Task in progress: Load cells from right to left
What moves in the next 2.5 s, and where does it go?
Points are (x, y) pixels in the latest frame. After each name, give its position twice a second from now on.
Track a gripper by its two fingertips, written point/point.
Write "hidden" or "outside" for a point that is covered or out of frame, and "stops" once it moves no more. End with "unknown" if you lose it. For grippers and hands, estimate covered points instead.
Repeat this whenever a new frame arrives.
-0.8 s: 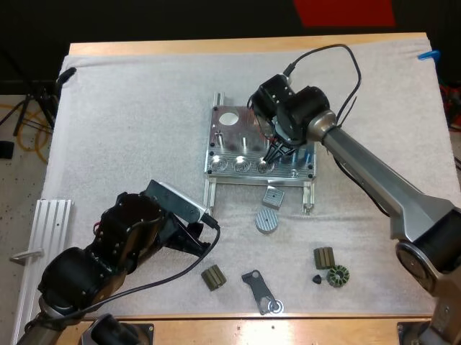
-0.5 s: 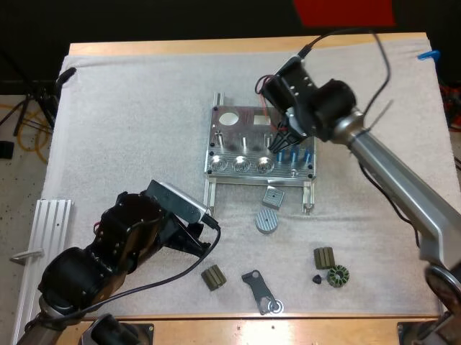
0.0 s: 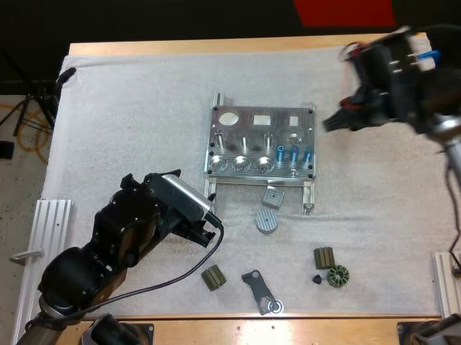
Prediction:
robot's left gripper: (183, 176)/(216, 193) (143, 150)/(177, 164) (101, 168)/(140, 177) (80, 220)/(123, 226) (71, 255)/(114, 254) (89, 255)/(128, 255)
robot's right gripper: (344, 113)/(364, 96) (389, 128)/(414, 113) (409, 168)/(436, 153) (407, 213)/(433, 200) (419, 241)/(447, 230) (415, 256)/(441, 246)

